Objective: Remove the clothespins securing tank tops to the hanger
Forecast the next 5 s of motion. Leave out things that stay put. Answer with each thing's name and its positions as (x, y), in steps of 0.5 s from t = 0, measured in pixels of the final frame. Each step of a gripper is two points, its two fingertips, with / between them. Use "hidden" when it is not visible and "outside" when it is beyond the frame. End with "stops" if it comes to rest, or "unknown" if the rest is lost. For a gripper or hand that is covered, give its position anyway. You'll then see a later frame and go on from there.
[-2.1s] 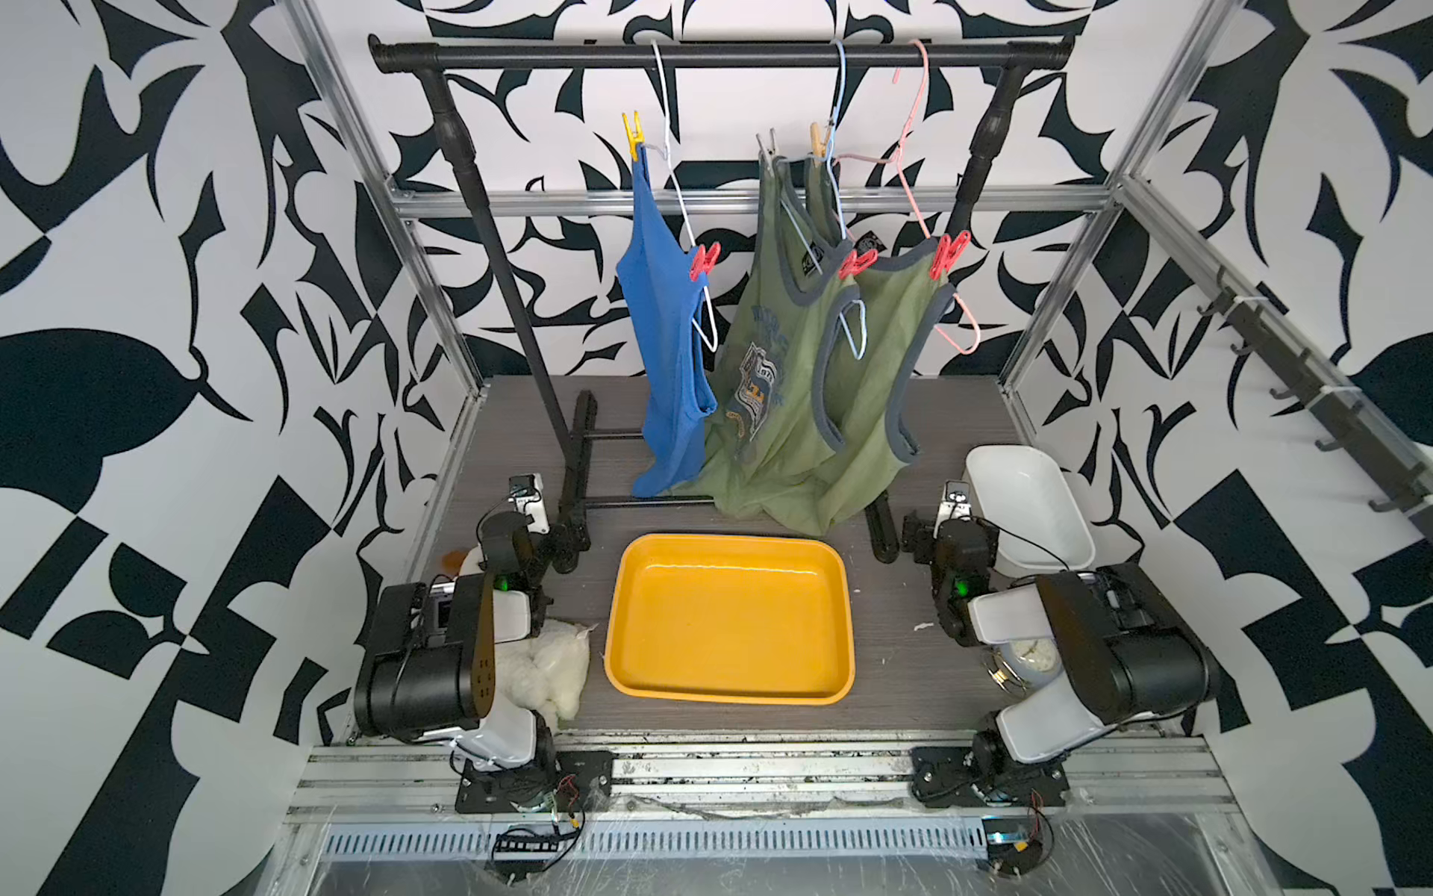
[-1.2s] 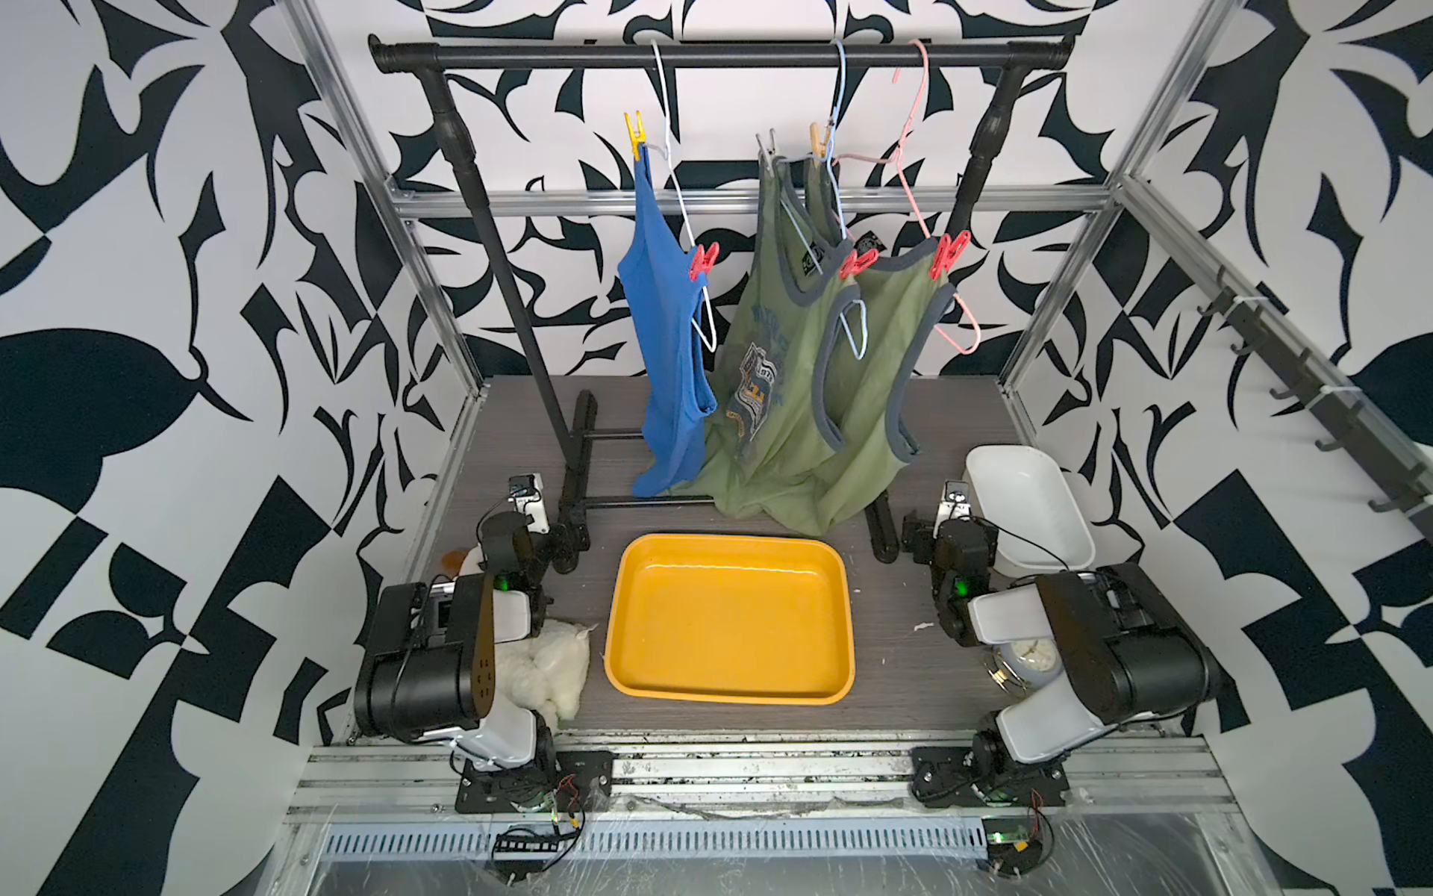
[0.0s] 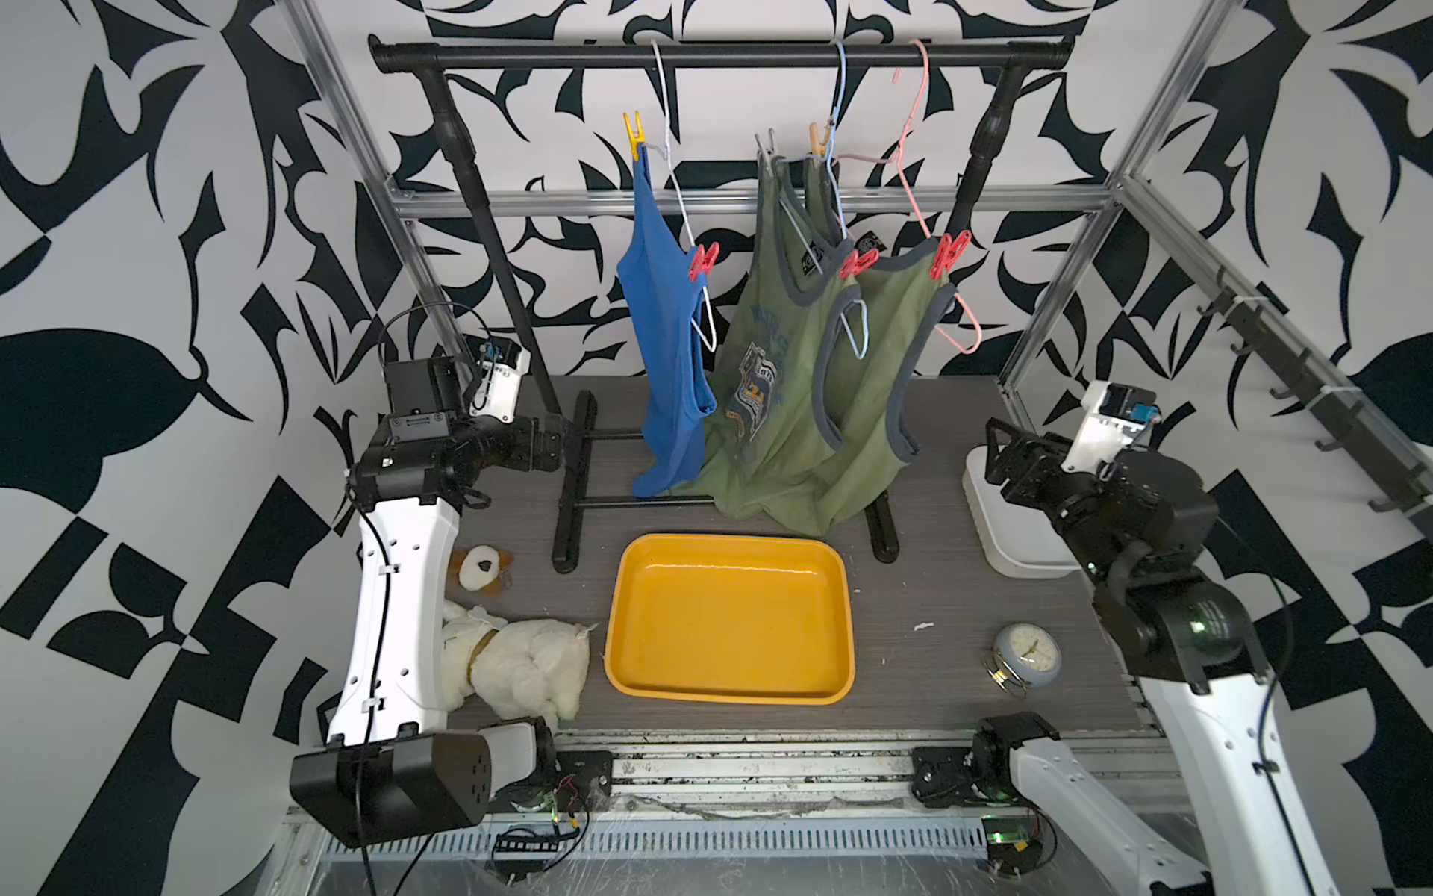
pink wire hanger: (907, 206) (907, 206) (907, 206) (905, 204) (904, 201) (904, 200) (901, 201) (901, 198) (899, 192) (901, 175) (923, 148)
plain green tank top: (853, 372) (853, 372) (853, 372) (852, 372) (853, 372) (853, 371) (851, 370) (850, 368) (849, 360) (851, 345) (862, 324)
red clothespin: (949, 253) (949, 253) (949, 253) (946, 254) (947, 254) (948, 255) (938, 259) (935, 260) (935, 253) (940, 236) (966, 223)
beige clothespin: (817, 141) (817, 141) (817, 141) (817, 140) (816, 139) (813, 137) (817, 132) (825, 126) (823, 115) (826, 97) (845, 62)
left gripper: (569, 437)/(569, 459) (583, 443)/(582, 467) (589, 444)/(587, 468) (589, 444)/(587, 468) (589, 444)/(587, 468) (589, 444)/(587, 468) (589, 444)/(587, 468) (591, 441)/(588, 466) (594, 436)/(592, 463) stops
right gripper: (990, 421)/(987, 468) (989, 336)/(1005, 408) (962, 301)/(989, 370) (927, 310)/(953, 364) (909, 319)/(927, 358) (912, 322)/(925, 351) (907, 325)/(916, 344) (908, 324)/(915, 339) (906, 316)/(913, 330) (908, 301)/(915, 315) (929, 289)/(934, 302)

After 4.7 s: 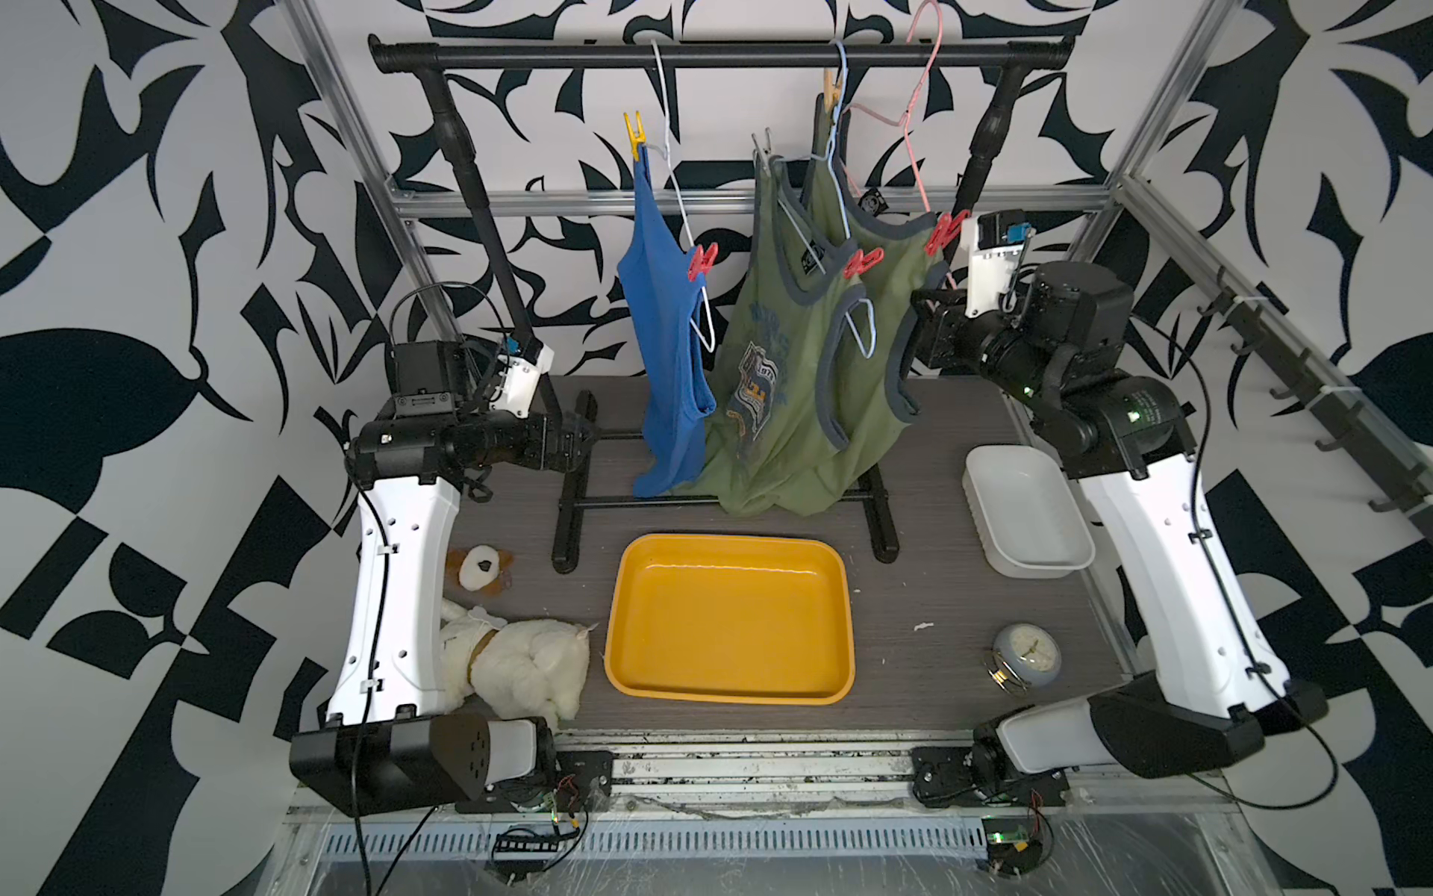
pink wire hanger: (905, 166) (935, 137) (957, 143) (972, 173) (1000, 191) (1040, 209) (1111, 177) (1231, 142) (1325, 142) (1315, 182) (1120, 190)
plain green tank top: (853, 338) (867, 314) (881, 314) (897, 336) (918, 352) (935, 370) (949, 362) (1012, 324) (1061, 311) (1045, 347) (910, 386)
red clothespin: (945, 231) (980, 218) (1012, 229) (1035, 263) (1074, 291) (1130, 328) (1205, 318) (1329, 321) (1411, 327) hidden (1284, 375)
beige clothespin: (831, 90) (855, 43) (868, 56) (878, 92) (892, 105) (915, 111) (951, 37) hidden hidden hidden hidden
left gripper: (598, 428)/(596, 455) (599, 425)/(597, 452) (605, 422)/(602, 450) (610, 421)/(606, 450) (615, 423)/(610, 450) (619, 425)/(615, 452) (620, 426)/(616, 452) (622, 427)/(617, 452) (623, 429)/(619, 453) (621, 444)/(615, 466) (607, 504)/(596, 522)
right gripper: (911, 296)/(918, 309) (940, 284)/(945, 298) (968, 299)/(974, 312) (992, 334)/(997, 348) (1023, 365)/(1029, 378) (1066, 398)/(1073, 412) (1109, 391)/(1116, 406) (1191, 384)/(1196, 402) (1267, 414)/(1268, 435) (1277, 479)/(1278, 499) (1130, 449)/(1134, 465)

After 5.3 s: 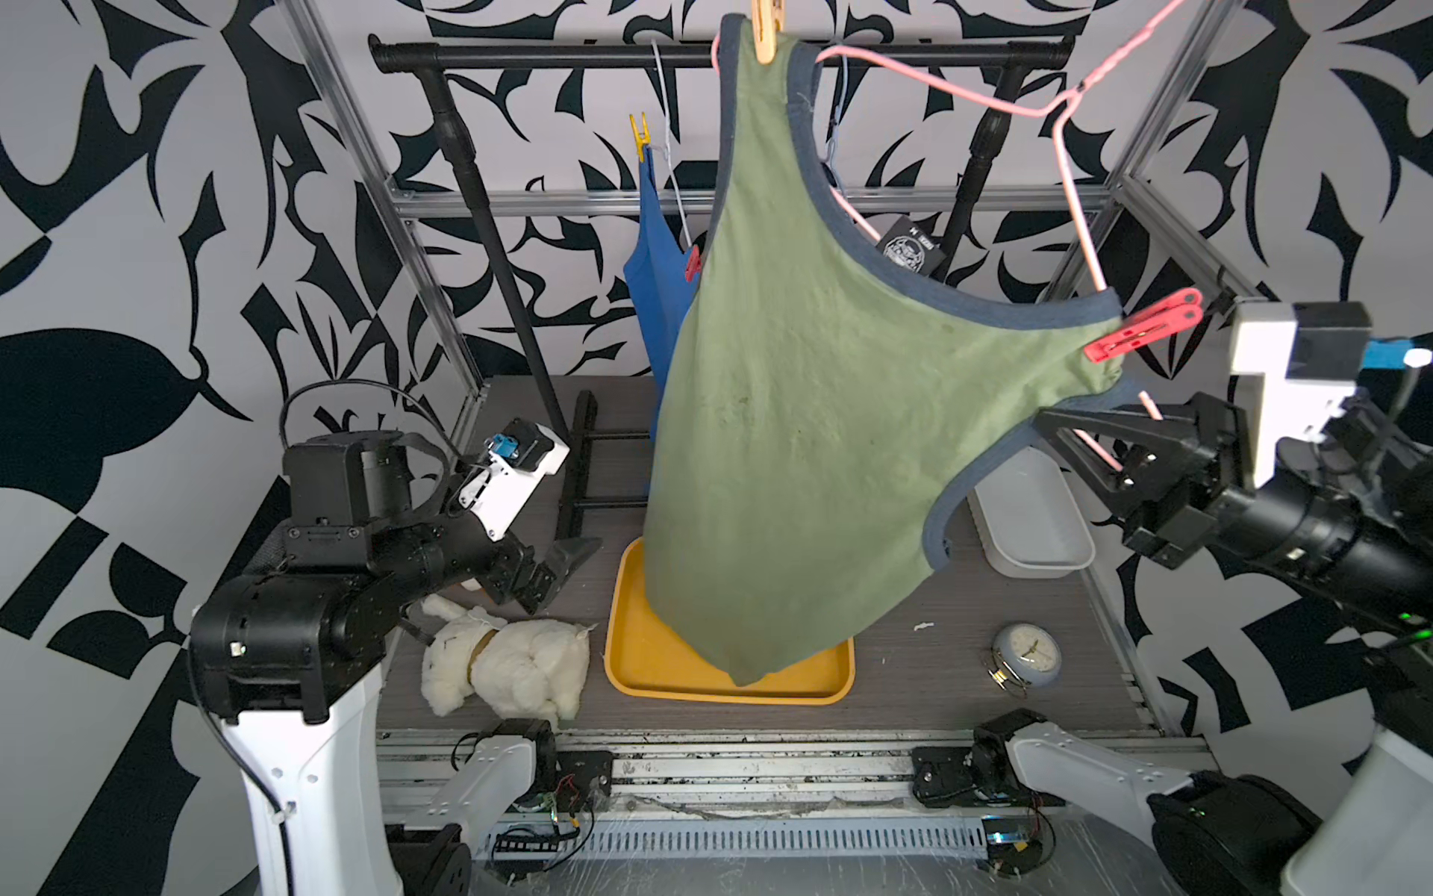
pink wire hanger: (1003, 190) (891, 235) (840, 295) (806, 353) (748, 402) (685, 434) (661, 421) (643, 419) (633, 426) (629, 452) (634, 461)
plain green tank top: (815, 394) (788, 428) (770, 470) (759, 505) (738, 536) (713, 554) (698, 537) (684, 535) (672, 539) (672, 560) (674, 564)
red clothespin: (1144, 325) (1019, 329) (957, 367) (921, 404) (859, 432) (790, 447) (767, 431) (752, 428) (748, 434) (739, 452) (741, 466)
beige clothespin: (766, 18) (696, 112) (665, 214) (635, 287) (584, 367) (527, 431) (499, 417) (475, 418) (458, 432) (450, 464) (457, 470)
left gripper: (600, 540)/(589, 556) (605, 553)/(587, 573) (609, 482)/(601, 516) (609, 403)/(616, 458) (616, 350)/(632, 412) (626, 324)/(647, 384) (635, 343)/(652, 385) (641, 359)/(645, 372) (643, 358)/(644, 369) (643, 388)/(643, 399) (652, 399)/(652, 410)
right gripper: (1039, 414)/(1041, 428) (956, 414)/(958, 428) (918, 444)/(920, 455) (896, 477)/(898, 488) (850, 501)/(852, 511) (796, 512)/(798, 521) (772, 496)/(774, 505) (758, 493)/(760, 502) (756, 488)/(758, 504) (766, 455)/(761, 502) (741, 432)/(732, 473)

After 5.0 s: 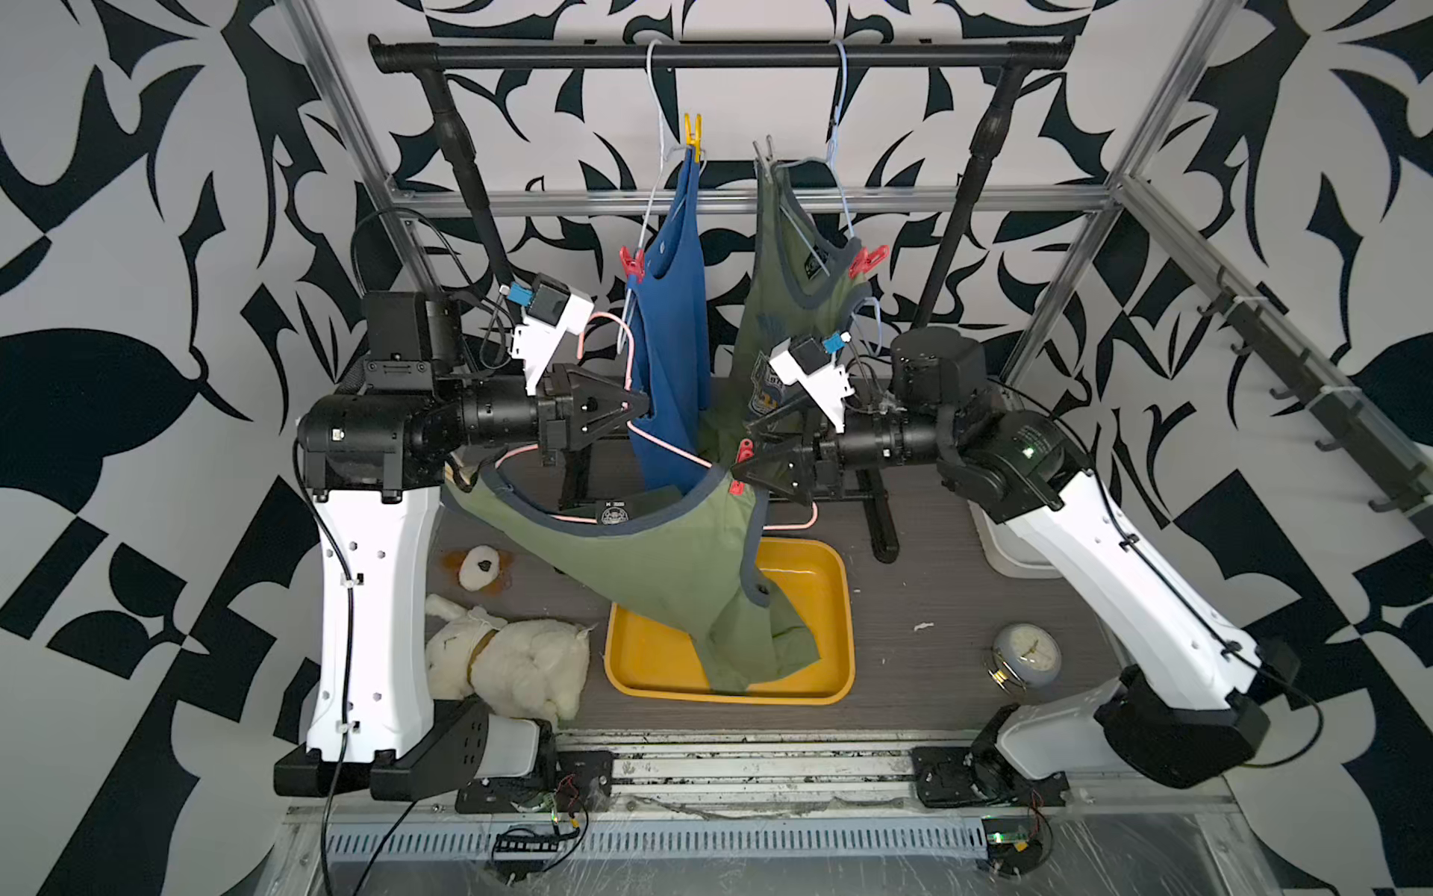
pink wire hanger: (634, 461) (635, 463) (636, 464) (638, 466) (642, 470) (649, 476) (657, 484) (662, 489) (666, 492) (676, 493) (691, 493)
red clothespin: (741, 466) (743, 470) (743, 470) (788, 475) (848, 482) (930, 499) (987, 496) (999, 502) (999, 510) stops
beige clothespin: (457, 470) (457, 472) (457, 473) (459, 473) (463, 475) (472, 475) (482, 477) (488, 477) (493, 477) (506, 473) (525, 467)
left gripper: (652, 399)/(652, 410) (653, 401)/(653, 412) (654, 401)/(654, 412) (655, 403)/(655, 415) (658, 407)/(658, 418) (667, 414)/(667, 425) (675, 422)/(675, 433) (679, 426)/(679, 436) (682, 429)/(682, 438) (693, 430)/(693, 440) (711, 430)/(711, 441)
right gripper: (741, 432)/(732, 473) (741, 442)/(736, 463) (739, 445)/(737, 460) (782, 452)/(780, 465) (840, 461)/(839, 473) (926, 481)/(926, 494) (979, 476)/(979, 489) (988, 480)/(988, 496) (986, 486)/(986, 505) (934, 474)/(934, 494) (850, 450)/(848, 471)

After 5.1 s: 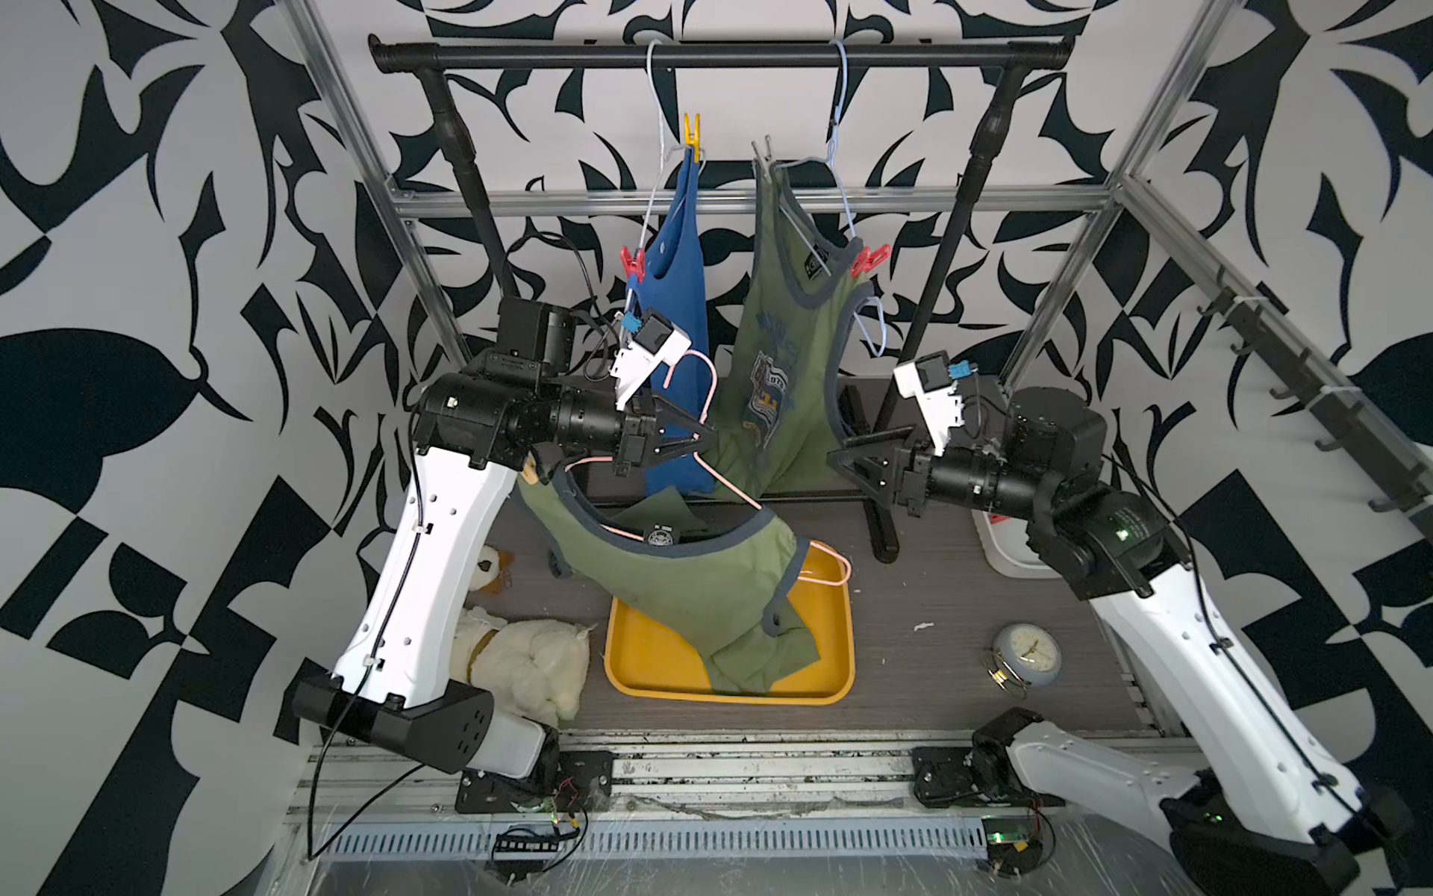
pink wire hanger: (694, 493) (701, 486) (703, 486) (705, 486) (744, 482) (793, 478) (824, 476) (828, 476) (825, 472) (820, 468) (811, 461)
plain green tank top: (696, 576) (701, 576) (703, 576) (707, 577) (724, 575) (744, 571) (759, 571) stops
beige clothespin: (528, 466) (535, 457) (535, 459) (542, 448) (587, 438) (641, 429) (668, 423) (654, 420) (641, 418) (631, 415) (625, 412)
left gripper: (714, 430)/(714, 441) (723, 423)/(723, 435) (723, 422)/(723, 436) (712, 421)/(711, 451) (689, 418)/(685, 448) (663, 414)/(657, 440) (635, 401)/(633, 435) (615, 385)/(622, 438) (621, 392)/(626, 440) stops
right gripper: (833, 446)/(831, 466) (730, 455)/(728, 482) (708, 451)/(708, 468) (702, 452)/(702, 464) (745, 453)/(745, 464) (800, 454)/(800, 465) (837, 456)/(837, 467) (845, 459)/(845, 468) (847, 459)/(847, 468) (844, 455)/(844, 464) (833, 446)/(833, 455)

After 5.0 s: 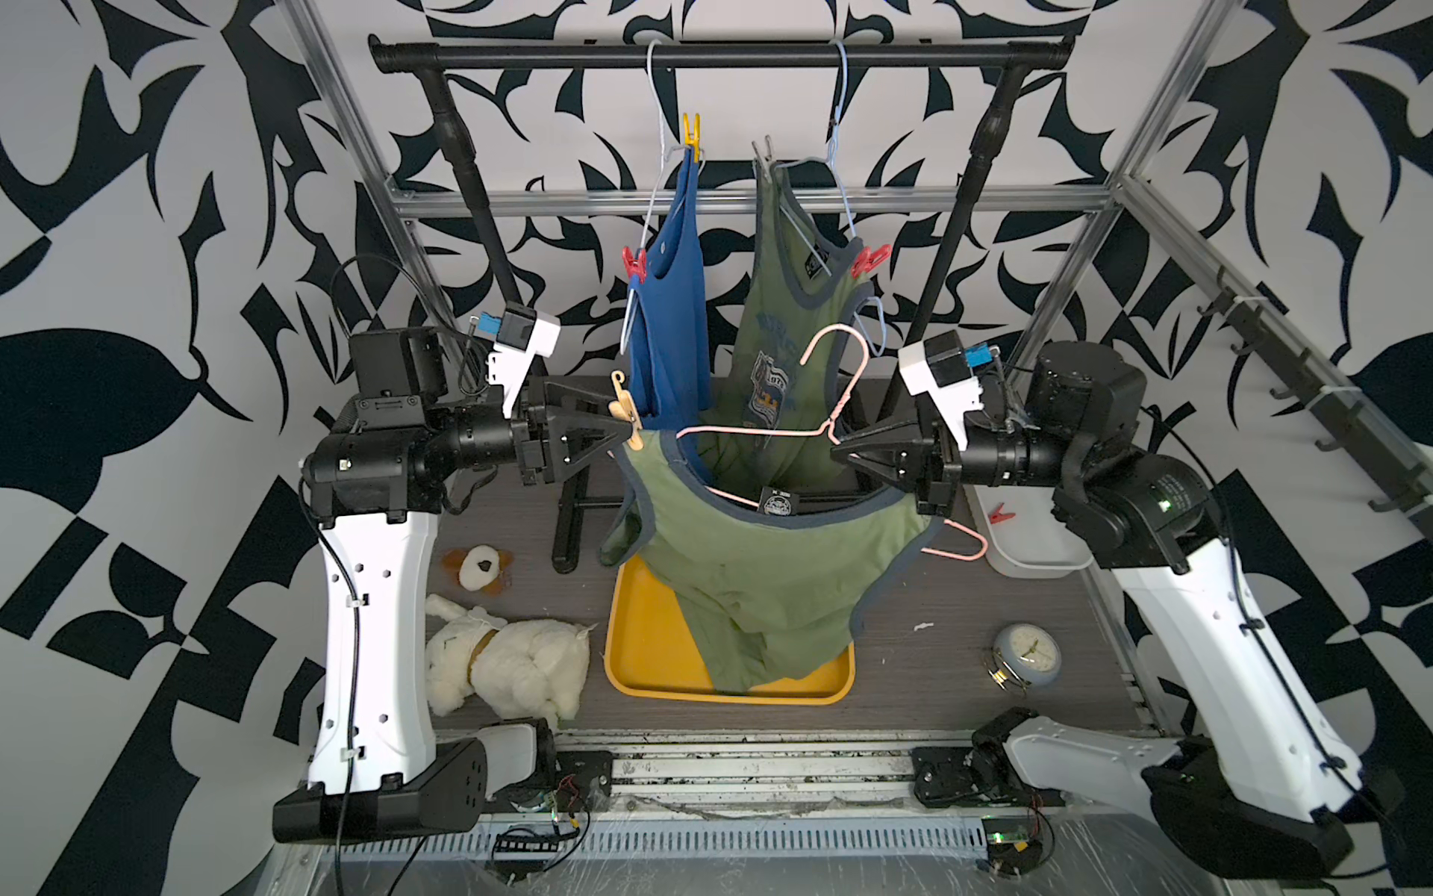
pink wire hanger: (811, 461) (807, 462) (802, 459) (795, 457) (793, 457) (784, 461) (775, 496) (767, 531) (761, 556) (758, 576) (757, 587)
plain green tank top: (757, 564) (755, 564) (752, 564) (750, 564) (750, 564) (743, 567) (741, 581) (738, 595) stops
left gripper: (627, 401)/(631, 435) (627, 406)/(631, 430) (627, 410)/(629, 423) (627, 408)/(629, 421) (627, 405)/(629, 419) (622, 392)/(625, 405) (621, 387)/(623, 401) (619, 383)/(621, 396) (622, 381)/(625, 394) (630, 381)/(632, 394) (638, 379)/(640, 390)
right gripper: (833, 446)/(833, 455) (830, 446)/(830, 455) (826, 444)/(826, 452) (820, 441)/(820, 450) (817, 441)/(817, 450) (802, 441)/(802, 450) (788, 469)/(789, 478) (774, 497)/(775, 506) (764, 502)/(767, 515) (756, 491)/(762, 511) (746, 500)/(759, 522)

